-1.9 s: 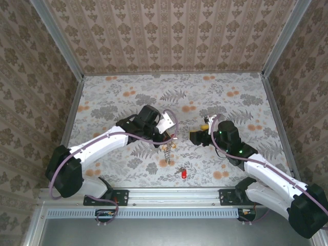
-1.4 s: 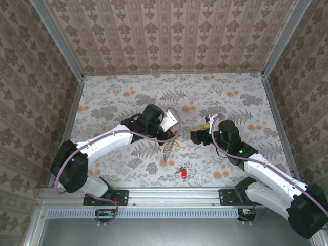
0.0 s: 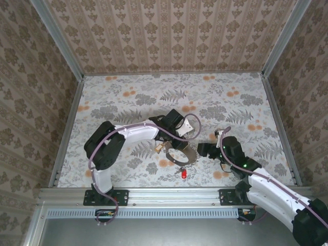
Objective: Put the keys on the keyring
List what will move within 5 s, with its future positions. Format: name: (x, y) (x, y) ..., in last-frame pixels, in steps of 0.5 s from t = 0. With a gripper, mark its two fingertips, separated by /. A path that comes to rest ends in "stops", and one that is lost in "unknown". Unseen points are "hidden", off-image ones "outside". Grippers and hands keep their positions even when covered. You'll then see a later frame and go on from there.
large metal keyring with attached keys: (181, 153) (181, 153) (181, 153) (180, 153) (180, 152) (178, 150) (175, 147) (172, 144) stops
robot's left gripper: (184, 144)/(186, 146) (181, 144)/(183, 148) (177, 142)/(180, 145) (174, 141)/(177, 144) (173, 141)/(176, 144) (173, 141)/(175, 145) (171, 142)/(174, 145) (167, 144)/(170, 146) (166, 147)/(169, 149) stops
robot's right gripper: (199, 144)/(210, 144) (200, 151)/(208, 152) (192, 158)/(195, 158) (192, 162)/(195, 161) (191, 162)/(196, 162) (189, 161)/(193, 160) (185, 157)/(191, 156) (182, 153)/(187, 152) (181, 152)/(186, 151) (181, 149)/(185, 148) (179, 147)/(182, 147)

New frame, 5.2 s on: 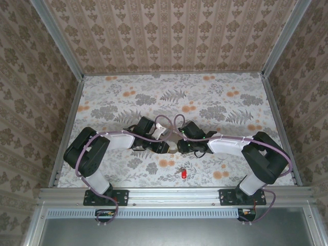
large metal keyring with attached keys: (171, 142) (171, 142) (171, 141) (170, 141) (170, 142) (170, 142) (170, 142) (164, 143) (157, 143) (154, 146) (160, 150)
robot's left gripper: (167, 148)/(169, 150) (167, 148)/(169, 150) (167, 148)/(169, 150) (167, 148)/(169, 150) (167, 147)/(170, 148) (167, 148)/(169, 150) (167, 148)/(169, 150) (167, 147)/(169, 148) (163, 136)/(164, 140) (163, 140)/(163, 145) (165, 142)/(165, 147)
robot's right gripper: (179, 147)/(182, 147) (181, 149)/(184, 148) (182, 147)/(183, 147) (182, 145)/(182, 145) (179, 146)/(179, 146) (179, 149)/(180, 148) (180, 149)/(181, 148) (179, 147)/(179, 146) (172, 141)/(172, 140) (169, 139)/(169, 138) (168, 142)/(168, 141)

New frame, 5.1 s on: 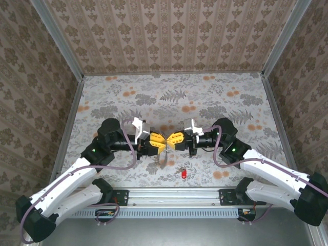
large metal keyring with attached keys: (161, 151) (170, 156) (166, 158) (165, 153) (157, 149) (156, 150) (155, 150) (155, 150) (155, 150) (155, 152) (158, 154)
key with red tag: (182, 173) (182, 173) (182, 173) (182, 173) (182, 173) (182, 173) (182, 173) (182, 173) (182, 173) (183, 174) (181, 165)
robot's left gripper: (165, 142)/(165, 146) (166, 144)/(166, 144) (166, 145)/(166, 145) (163, 145)/(163, 145) (152, 140)/(152, 140) (150, 139)/(151, 139) (150, 140)/(150, 140) (151, 141)/(151, 141) (151, 142)/(151, 142) (150, 143)/(151, 143) (153, 145)/(153, 145)
robot's right gripper: (167, 142)/(167, 141) (167, 142)/(167, 141) (178, 142)/(182, 130) (187, 156)/(196, 150) (187, 169)/(195, 166) (183, 168)/(187, 166) (182, 168)/(186, 167) (183, 168)/(187, 167) (182, 168)/(185, 167) (183, 168)/(183, 167) (178, 158)/(178, 157)

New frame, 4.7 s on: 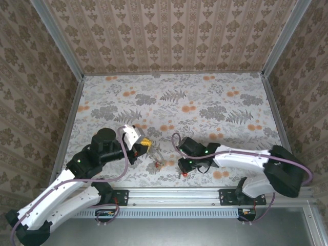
large metal keyring with attached keys: (156, 152) (160, 156) (161, 157) (162, 158) (163, 159) (162, 158) (161, 158) (162, 159) (163, 160) (164, 160) (166, 159)
key with red tag: (183, 174) (180, 160) (171, 155) (163, 152) (162, 153) (162, 152) (163, 150) (166, 155) (166, 158) stops
robot's left gripper: (151, 143)/(151, 143) (156, 146)/(156, 146) (161, 151)/(161, 151) (161, 151)/(161, 151) (161, 151)/(161, 151) (161, 150)/(161, 150) (160, 148)/(160, 149) (160, 149)/(160, 150) (162, 153)/(162, 153) (164, 153)/(164, 153) (164, 150)/(164, 151)
robot's right gripper: (181, 167)/(181, 166) (179, 156)/(179, 156) (168, 149)/(168, 149) (163, 149)/(163, 149) (162, 150)/(162, 149) (163, 147)/(164, 146) (164, 145)/(164, 144) (165, 145)/(167, 141) (170, 151)/(172, 143) (167, 156)/(167, 149) (167, 152)/(167, 151)

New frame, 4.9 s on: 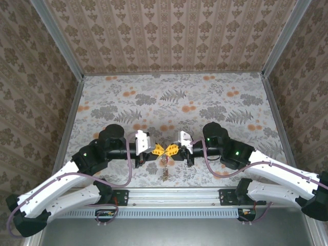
large metal keyring with attached keys: (165, 161) (172, 154) (171, 159) (170, 160) (168, 159) (167, 159) (169, 158) (169, 158) (166, 159) (168, 157) (169, 156)
key with red tag: (167, 158) (176, 161) (172, 158) (170, 157) (170, 157) (169, 158) (171, 159) (170, 159) (167, 157) (169, 156) (170, 157)
robot's left gripper: (163, 152)/(164, 152) (162, 145)/(163, 149) (165, 145)/(166, 151) (168, 150)/(168, 150) (166, 150)/(166, 150) (167, 148)/(167, 149) (169, 149)/(169, 149) (167, 149)/(167, 149) (166, 150)/(166, 150) (166, 149)/(166, 149) (168, 148)/(168, 149)
robot's right gripper: (166, 153)/(166, 153) (169, 145)/(169, 144) (171, 149)/(171, 149) (171, 151)/(171, 150) (168, 152)/(169, 149) (170, 150)/(170, 149) (171, 151)/(172, 150) (170, 153)/(171, 148) (168, 154)/(168, 150) (169, 150)/(169, 150) (170, 149)/(170, 149)

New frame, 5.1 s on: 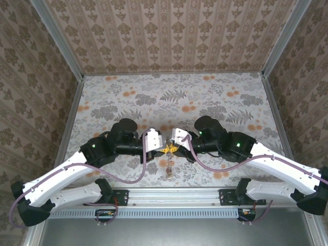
large metal keyring with attached keys: (169, 156) (168, 158) (168, 158) (168, 157) (166, 158) (166, 154) (167, 153) (165, 159) (163, 162) (166, 158) (168, 155)
robot's right gripper: (170, 150)/(170, 149) (170, 150)/(170, 148) (170, 152)/(171, 149) (175, 152)/(176, 145) (167, 151)/(167, 144) (167, 146)/(167, 146) (168, 147)/(168, 147) (167, 152)/(168, 149) (167, 155)/(167, 152) (169, 149)/(169, 148) (169, 149)/(169, 149)

